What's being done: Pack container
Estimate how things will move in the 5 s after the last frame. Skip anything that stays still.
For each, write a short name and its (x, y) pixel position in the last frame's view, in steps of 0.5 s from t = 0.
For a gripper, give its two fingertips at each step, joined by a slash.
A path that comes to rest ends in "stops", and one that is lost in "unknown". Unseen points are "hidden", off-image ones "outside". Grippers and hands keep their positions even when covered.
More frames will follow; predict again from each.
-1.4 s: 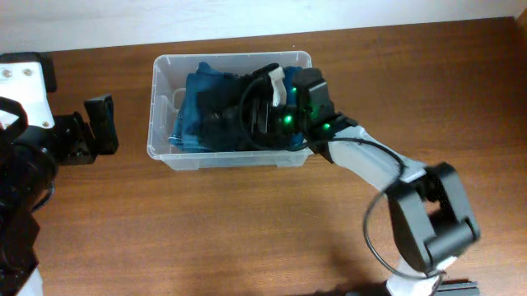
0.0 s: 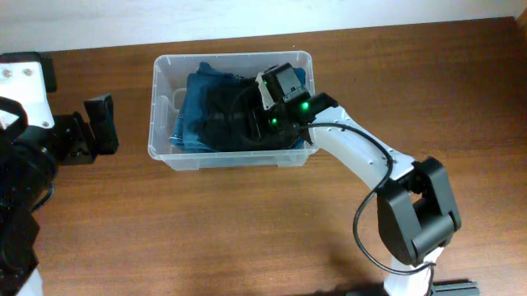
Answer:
left gripper: (109, 95)/(21, 89) (109, 95)/(21, 89) (109, 95)/(21, 89) (109, 95)/(21, 89) (109, 95)/(21, 89) (109, 95)/(21, 89) (110, 97)/(21, 91) (117, 109)/(31, 101) (148, 140)/(79, 129) (189, 200)/(141, 194) (194, 206)/(147, 196)
right gripper: (249, 132)/(238, 95) (280, 135)/(285, 82) (355, 128)/(415, 91) (422, 135)/(508, 122) (387, 171)/(446, 170) (363, 189)/(415, 188) (355, 196)/(405, 194) stops

